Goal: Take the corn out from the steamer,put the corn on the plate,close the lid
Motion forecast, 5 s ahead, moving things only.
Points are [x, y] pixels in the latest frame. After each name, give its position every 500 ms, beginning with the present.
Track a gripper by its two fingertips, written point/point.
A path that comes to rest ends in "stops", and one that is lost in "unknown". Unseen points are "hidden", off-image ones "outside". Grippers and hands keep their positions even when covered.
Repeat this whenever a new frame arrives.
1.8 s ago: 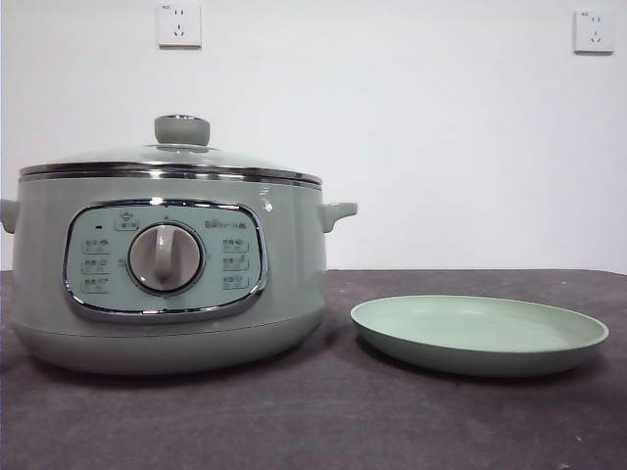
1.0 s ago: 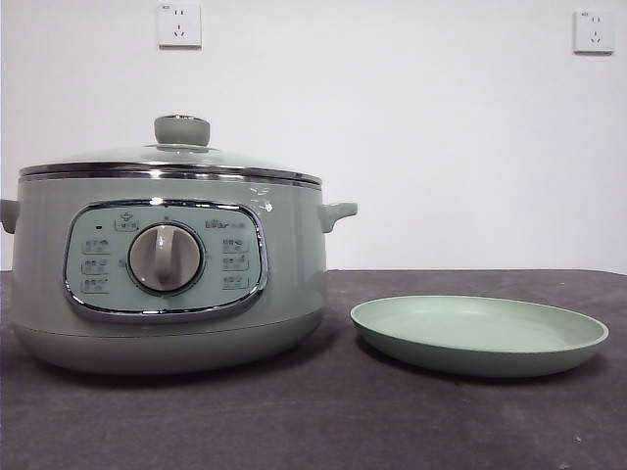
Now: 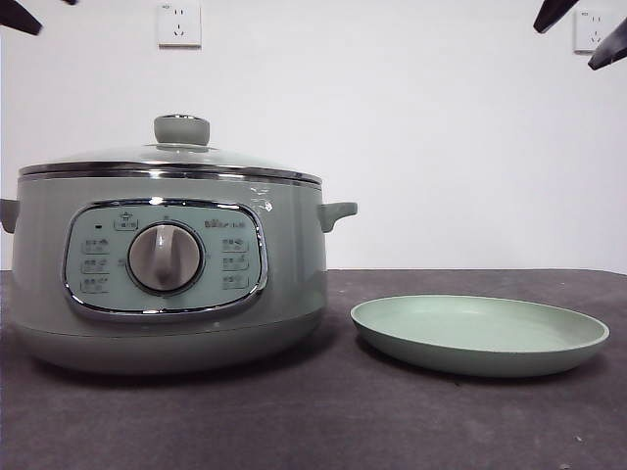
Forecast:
glass steamer lid with knob: [171, 158] [171, 158] [171, 158] [171, 158] [171, 158] [152, 109] hidden hidden hidden [36, 3] [52, 1]
yellow corn cob: hidden hidden hidden hidden hidden hidden hidden hidden hidden [408, 124] [497, 218]
left gripper: [40, 31]/[75, 3] [121, 65]/[172, 23] [153, 128]/[209, 106] [161, 137]/[209, 126] [162, 136]/[208, 126] [140, 74]/[186, 67] outside outside outside outside outside
right gripper: [538, 30]/[591, 67] [520, 51]/[575, 87] [516, 51]/[571, 88] [515, 51]/[570, 88] [510, 48]/[564, 84] [440, 18]/[488, 62] [280, 103]/[342, 130] [159, 191]/[228, 202] [205, 230]/[260, 227] [389, 143]/[421, 109] [475, 242]/[514, 209]

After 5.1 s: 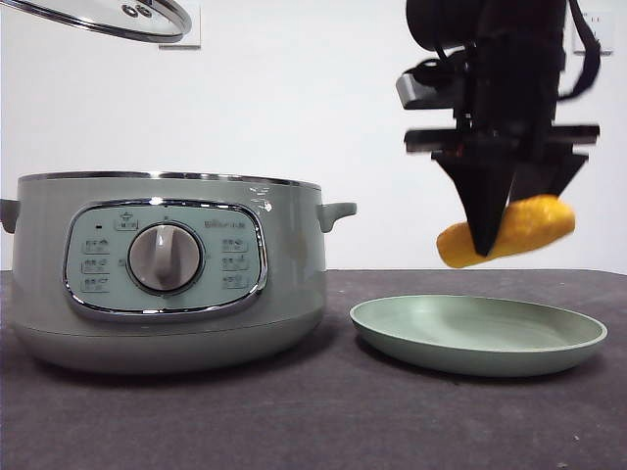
glass steamer lid with knob: [54, 1] [61, 1] [71, 2] [95, 24] [139, 89] [166, 144] [174, 156] stops
yellow corn cob: [506, 231] [482, 290] [488, 311] [492, 323] stops
left gripper: outside outside outside outside [127, 40]/[175, 44] [163, 110]/[209, 110] [165, 130]/[212, 125] [163, 132]/[214, 127] [158, 121]/[221, 111] [70, 43]/[136, 38] [11, 13]/[63, 1]
right gripper: [483, 256]/[522, 223] [458, 310]/[505, 286] [447, 306]/[508, 293] [445, 269]/[515, 265] [459, 192]/[530, 193] [475, 160]/[546, 164] [486, 163]/[557, 166] [486, 163]/[557, 166] [487, 159]/[558, 163] [513, 95]/[571, 102] [553, 21]/[597, 49]

